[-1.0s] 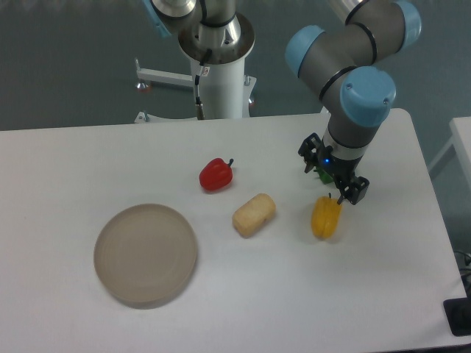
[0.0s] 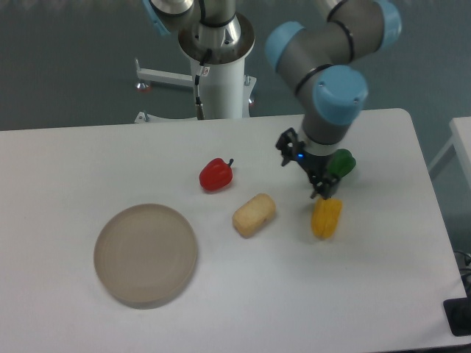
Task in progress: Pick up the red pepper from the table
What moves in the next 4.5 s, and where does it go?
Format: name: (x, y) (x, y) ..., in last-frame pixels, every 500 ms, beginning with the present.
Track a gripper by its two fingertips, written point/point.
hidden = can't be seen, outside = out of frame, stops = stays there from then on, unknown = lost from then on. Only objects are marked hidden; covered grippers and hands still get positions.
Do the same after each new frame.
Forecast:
red pepper: (216, 175) (216, 175) (216, 175) (216, 176) (216, 178) (236, 183) (279, 193) (323, 203) (325, 200) (324, 197)
robot gripper: (284, 163)/(314, 196) (243, 154)/(267, 187) (217, 152)/(239, 185) (208, 158)/(229, 187) (210, 166)/(228, 190) (229, 174)/(247, 196) (271, 183)/(292, 205) (313, 192)/(336, 215) (317, 189)/(340, 213) (316, 186)/(339, 210)

